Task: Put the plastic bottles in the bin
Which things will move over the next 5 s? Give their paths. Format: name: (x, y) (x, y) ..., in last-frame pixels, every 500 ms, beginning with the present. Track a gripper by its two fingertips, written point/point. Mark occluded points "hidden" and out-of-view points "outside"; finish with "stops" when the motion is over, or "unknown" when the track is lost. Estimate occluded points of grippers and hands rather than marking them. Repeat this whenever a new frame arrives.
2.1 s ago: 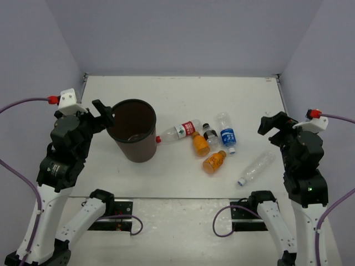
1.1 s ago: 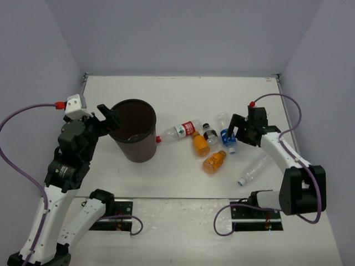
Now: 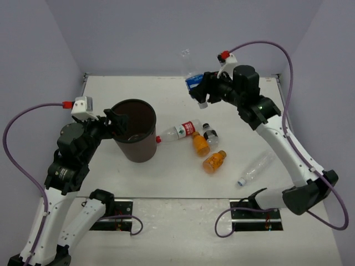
clear bottle with blue label: (192, 78) (122, 93) (114, 103) (124, 122) (131, 128) stops
small bottle with black label and cap: (211, 136) (211, 136) (211, 136) (211, 136) (211, 136) (211, 136) (211, 136) (212, 132) (202, 117) (159, 99) (131, 122)
robot's left gripper: (106, 116)/(127, 114) (105, 118)/(126, 117) (101, 122)/(122, 119) (106, 116)/(127, 116) (107, 114)/(129, 114) (93, 128)/(115, 122) (92, 128)/(114, 122) (91, 128)/(113, 122) (92, 127)/(114, 121) (95, 125)/(116, 118) (95, 126)/(117, 120)
robot's right gripper: (191, 91)/(202, 89) (123, 105)/(132, 99) (119, 111)/(130, 104) (129, 102)/(146, 96) (191, 110)/(210, 109) (205, 138)/(224, 140) (203, 134)/(219, 138) (208, 135)/(214, 136) (206, 112)/(213, 112) (140, 96)/(147, 92) (124, 115)/(139, 106)

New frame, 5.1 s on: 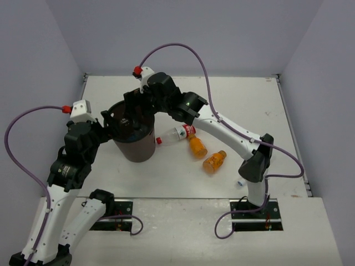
clear unlabeled bottle with white cap: (257, 168) (257, 168) (257, 168) (257, 168) (257, 168) (256, 163) (252, 151) (227, 84) (167, 80) (128, 93) (127, 112)
robot's left gripper: (96, 126)/(117, 120) (97, 126)/(119, 120) (102, 126)/(123, 121) (104, 125)/(124, 121) (104, 125)/(124, 121) (104, 125)/(124, 121) (103, 125)/(123, 121) (100, 126)/(121, 121) (99, 127)/(120, 122) stops
robot's right gripper: (125, 114)/(142, 105) (171, 105)/(191, 101) (235, 131)/(253, 140) (255, 150)/(269, 166) (250, 158)/(262, 173) (253, 160)/(260, 169) (251, 137)/(260, 145) (213, 73)/(226, 75) (142, 65)/(154, 60) (121, 100)/(131, 94) (118, 117)/(131, 110)

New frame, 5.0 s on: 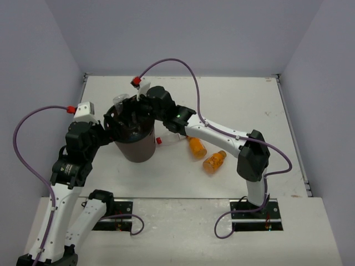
clear unlabeled bottle with white cap: (127, 113) (138, 119) (142, 120) (143, 120) (143, 120) (143, 120) (143, 120) (143, 120) (143, 120) (142, 122) (141, 123)
orange juice bottle with patterned label: (214, 162) (214, 162) (214, 162) (214, 162) (214, 162) (218, 164) (205, 132) (180, 96) (122, 107) (127, 124) (133, 139)
robot's left gripper: (99, 129)/(119, 124) (98, 129)/(119, 124) (98, 129)/(119, 124) (100, 131)/(120, 126) (100, 132)/(120, 127) (99, 132)/(120, 127) (99, 132)/(120, 127) (96, 129)/(117, 123) (80, 121)/(103, 114) (78, 122)/(101, 115) (80, 124)/(102, 117)
robot's right gripper: (118, 117)/(131, 110) (118, 108)/(135, 98) (185, 100)/(203, 104) (213, 148)/(229, 159) (206, 158)/(221, 169) (210, 163)/(220, 172) (214, 152)/(223, 160) (169, 99)/(181, 97) (117, 118)/(129, 111) (113, 124)/(131, 114) (149, 117)/(169, 109)

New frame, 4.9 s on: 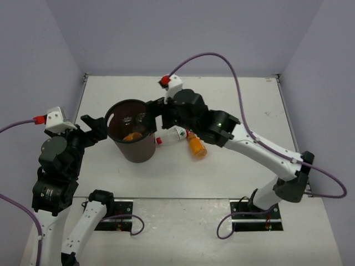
orange juice bottle: (197, 146) (197, 146) (197, 146) (197, 146) (205, 140) (165, 98) (127, 102) (120, 129) stops
robot's left gripper: (79, 124)/(102, 117) (87, 128)/(109, 122) (86, 130)/(108, 124) (86, 131)/(108, 124) (86, 131)/(107, 124) (85, 131)/(106, 124) (84, 132)/(106, 125) (84, 132)/(106, 125) (83, 133)/(105, 127) (79, 136)/(102, 129) (78, 137)/(101, 129)
robot's right gripper: (143, 119)/(163, 110) (189, 140)/(207, 137) (188, 151)/(206, 148) (192, 151)/(203, 150) (198, 142)/(210, 141) (152, 97)/(165, 91) (117, 112)/(129, 105) (115, 120)/(131, 106) (173, 120)/(180, 100) (182, 134)/(186, 118) (183, 140)/(187, 124)

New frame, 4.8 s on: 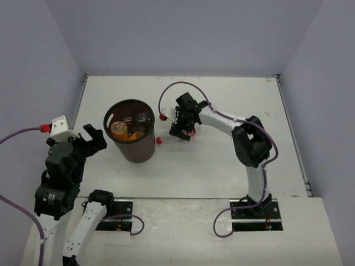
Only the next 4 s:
clear bottle with red label and cap: (179, 132) (181, 131) (187, 128) (177, 64) (127, 95) (124, 108) (121, 121) (122, 120) (123, 119)
robot's left gripper: (78, 137)/(100, 129) (79, 137)/(101, 129) (77, 136)/(100, 129) (81, 135)/(104, 129) (85, 133)/(107, 127) (87, 133)/(109, 128) (87, 133)/(109, 128) (86, 133)/(108, 128) (89, 136)/(110, 129)
robot's right gripper: (183, 139)/(186, 123) (184, 136)/(186, 128) (189, 133)/(192, 125) (173, 73)/(182, 65) (123, 103)/(130, 96) (121, 115)/(129, 108) (120, 116)/(130, 106) (140, 103)/(157, 94) (212, 127)/(231, 130)

